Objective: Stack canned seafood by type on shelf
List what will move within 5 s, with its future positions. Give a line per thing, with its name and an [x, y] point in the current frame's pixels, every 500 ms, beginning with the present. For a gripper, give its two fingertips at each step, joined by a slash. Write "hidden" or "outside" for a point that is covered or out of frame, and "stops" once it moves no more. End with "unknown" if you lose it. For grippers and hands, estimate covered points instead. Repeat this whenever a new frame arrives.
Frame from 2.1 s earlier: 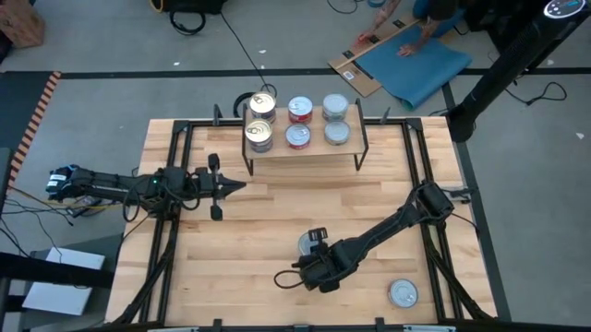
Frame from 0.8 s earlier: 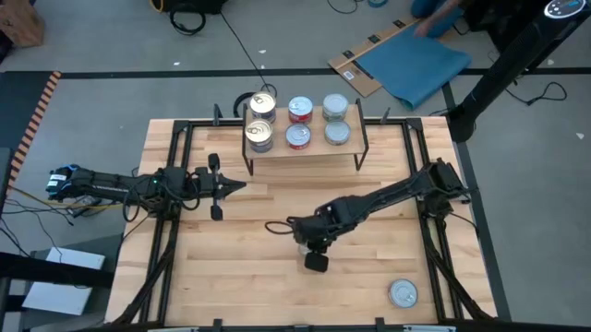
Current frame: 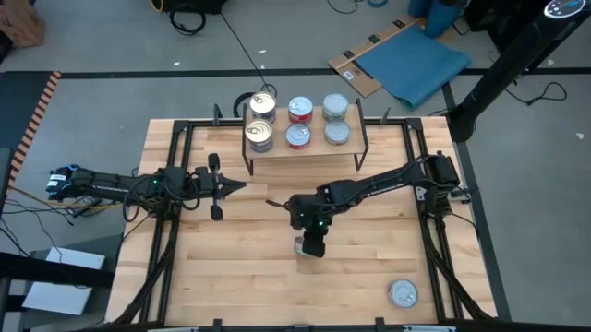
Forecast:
silver can with grey label: [307, 244] [307, 239] [307, 236] [307, 234] [309, 235] [312, 235] hidden hidden [313, 240] [312, 240] [315, 234]

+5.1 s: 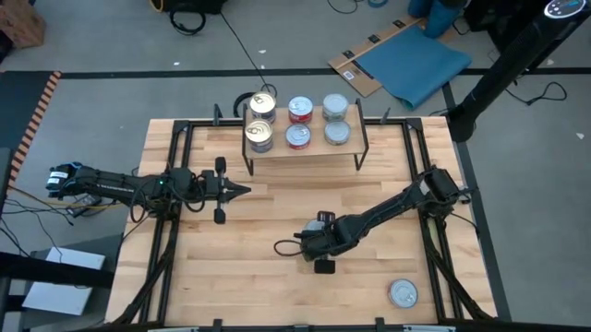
robot's left gripper: [251, 190]/[251, 190] [251, 190]/[251, 190] [256, 203]/[256, 203] [271, 209]/[271, 210] [281, 217]/[280, 218] [288, 218]/[288, 218] [288, 218]/[288, 218] [288, 218]/[288, 218] [298, 219]/[298, 219] [307, 220]/[307, 220] [308, 223]/[308, 223]
robot's right gripper: [317, 245]/[317, 245] [320, 238]/[320, 236] [328, 229]/[329, 224] [334, 240]/[334, 240] [316, 252]/[316, 246] [318, 248]/[318, 243] [318, 245]/[318, 245] [310, 249]/[310, 249] [318, 259]/[318, 258] [317, 254]/[317, 254] [316, 250]/[316, 250]

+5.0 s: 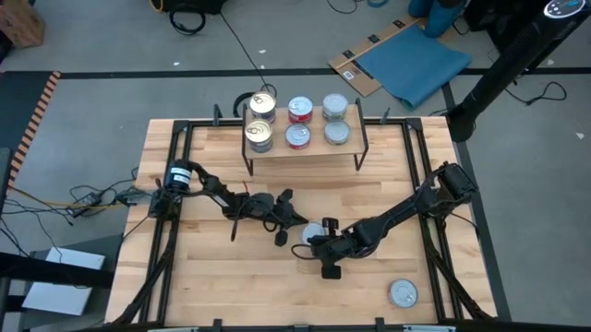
robot's right gripper: [316, 250]/[316, 250] [311, 248]/[311, 247] [310, 245]/[310, 245] [307, 245]/[307, 244] [305, 239]/[305, 239] [303, 234]/[303, 234] [302, 227]/[302, 227] [306, 229]/[307, 221] [329, 229]/[327, 214] [337, 226]/[336, 214] [333, 213]/[333, 203]

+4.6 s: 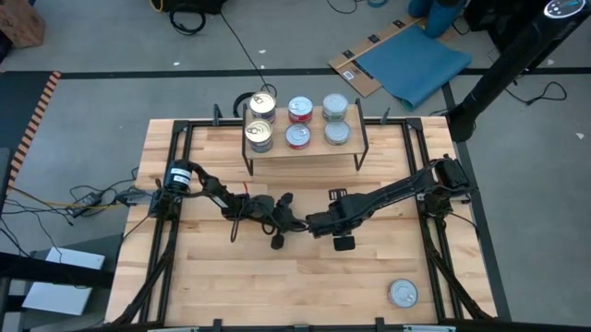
robot's right gripper: [338, 225]/[337, 215] [334, 198]/[333, 189] [331, 142]/[331, 134] [333, 132]/[333, 123] [330, 142]/[331, 126] [333, 138]/[335, 121] [332, 139]/[335, 123] [336, 122]/[337, 121] [338, 125]/[338, 125] [332, 133]/[332, 132] [337, 98]/[337, 98]

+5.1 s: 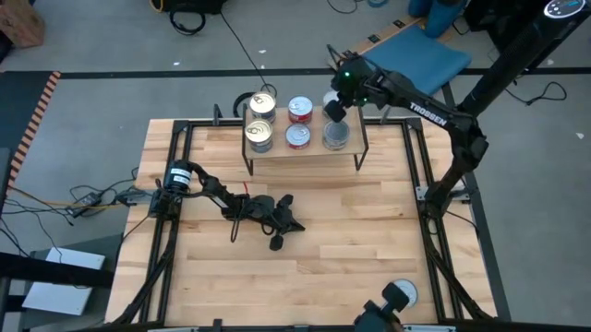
robot's left gripper: [305, 230]/[305, 230] [305, 230]/[305, 230] [305, 230]/[305, 230] [305, 230]/[305, 230] [305, 230]/[305, 230] [305, 236]/[304, 237] [304, 242]/[303, 243] stops
robot's right gripper: [338, 98]/[338, 98] [339, 104]/[339, 104] [340, 110]/[340, 110] [343, 103]/[344, 103] [351, 160]/[351, 160] [376, 251]/[376, 251] [404, 286]/[404, 286] [399, 288]/[399, 288] [370, 263]/[370, 263] [347, 239]/[348, 239] [326, 221]/[326, 220]

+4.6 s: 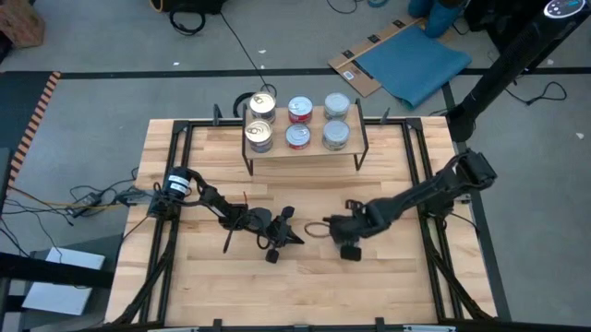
silver can with pink label: hidden hidden hidden [340, 236] [337, 238] [335, 236] [332, 231] [332, 231] [331, 231] [329, 229] hidden
robot's right gripper: [343, 235]/[343, 235] [324, 219]/[324, 218] [332, 234]/[333, 226] [339, 227]/[340, 224] [342, 226]/[342, 226] [343, 227]/[343, 227] [340, 221]/[340, 221] [331, 235]/[332, 231] [325, 246]/[326, 239] [326, 243]/[326, 240] [326, 240]/[326, 240]

